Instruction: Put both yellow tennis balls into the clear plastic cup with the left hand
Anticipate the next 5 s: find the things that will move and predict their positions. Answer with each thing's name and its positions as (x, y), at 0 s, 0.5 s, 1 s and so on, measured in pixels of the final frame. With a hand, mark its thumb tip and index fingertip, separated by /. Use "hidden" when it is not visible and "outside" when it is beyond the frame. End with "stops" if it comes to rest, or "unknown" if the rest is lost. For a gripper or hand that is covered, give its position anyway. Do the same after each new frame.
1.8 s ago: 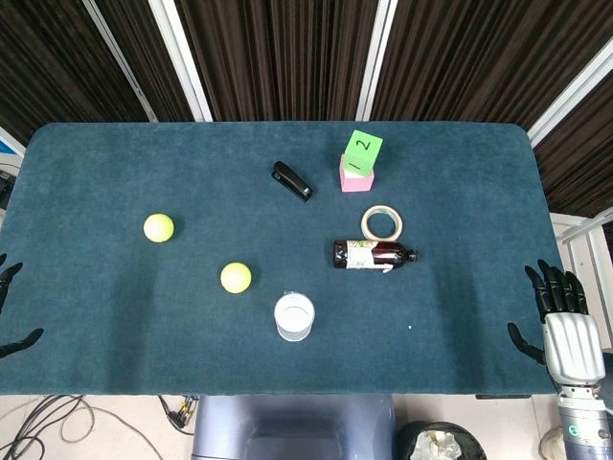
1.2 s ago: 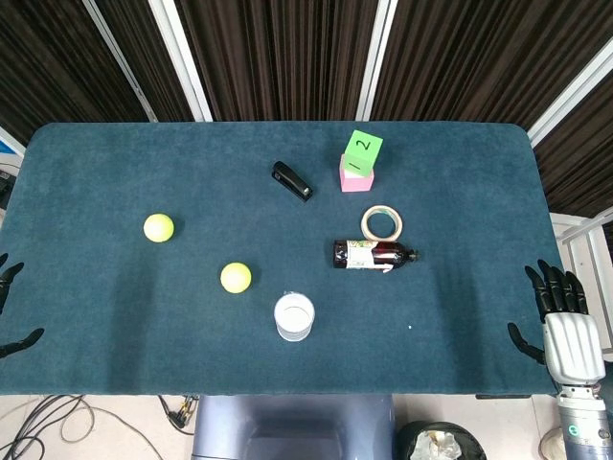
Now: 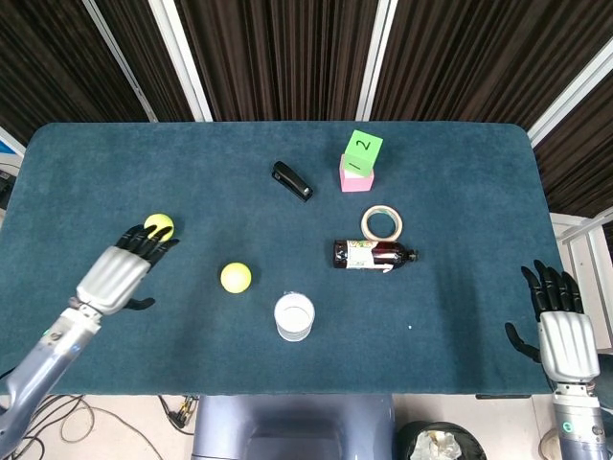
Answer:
yellow tennis ball: (236, 278) (236, 278) (236, 278) (237, 280) (237, 272) (252, 264) (284, 284) (300, 305) (297, 310) (296, 314) (296, 317)
left robot hand: (154, 301)/(179, 241) (201, 302)/(232, 249) (217, 302)/(246, 256) (232, 301)/(257, 264) (235, 287)/(253, 256) (249, 281)/(269, 247) (279, 300)/(305, 268) (292, 320)/(321, 290) (286, 324)/(317, 293) (283, 320)/(314, 287) (237, 282)/(262, 242)
right robot hand: (507, 323)/(522, 267) (510, 322)/(525, 265) (512, 321)/(528, 265) (514, 321)/(532, 264) (515, 320)/(533, 264) (513, 320)/(532, 264) (515, 319)/(534, 263) stops

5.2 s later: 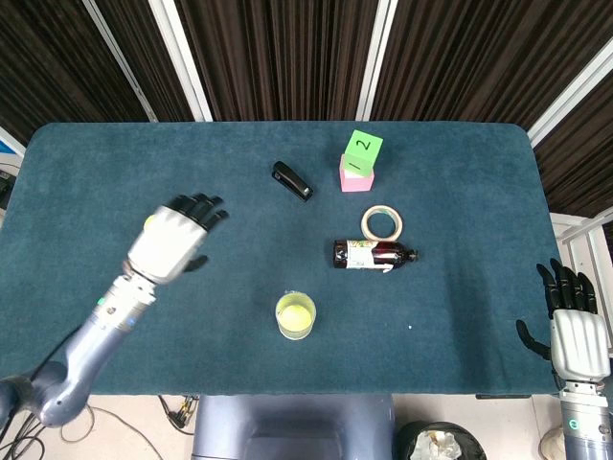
yellow tennis ball: (159, 228) (159, 228) (159, 228) (159, 228) (159, 228) (158, 231) (151, 232) (159, 230) (218, 246) (264, 288) (286, 310)
left robot hand: (207, 258)/(228, 215) (156, 239)/(169, 190) (152, 246)/(162, 199) (153, 253)/(161, 208) (163, 256)/(173, 212) (166, 252)/(176, 216) (160, 246)/(167, 215) (168, 244)/(174, 214) (224, 263)/(235, 233) (268, 307)/(284, 276) (287, 328)/(307, 298)
right robot hand: (518, 321)/(537, 264) (519, 321)/(537, 264) (522, 320)/(541, 264) (524, 319)/(544, 264) (525, 319)/(546, 263) (526, 319)/(548, 263) (527, 318)/(550, 262) (526, 318)/(548, 262) (524, 319)/(546, 263) (526, 318)/(549, 262) (528, 317)/(552, 261)

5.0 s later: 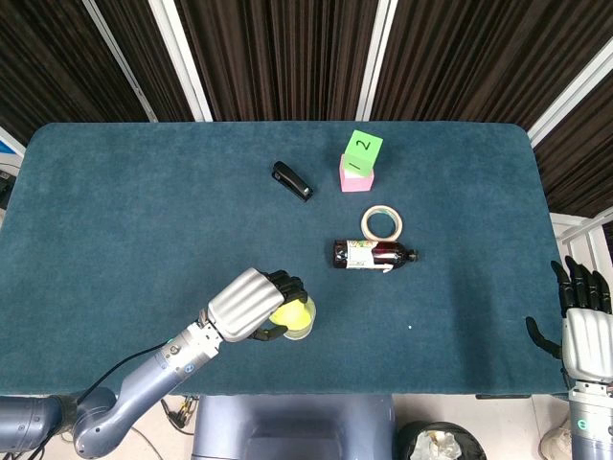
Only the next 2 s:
left robot hand: (287, 328)/(307, 298) (290, 337)/(319, 300) (253, 324)/(283, 281) (162, 315)/(183, 263) (104, 322)/(113, 262)
right robot hand: (528, 317)/(552, 261) (529, 316)/(554, 261) (528, 317)/(552, 260) (520, 320)/(539, 263) (511, 323)/(526, 265)

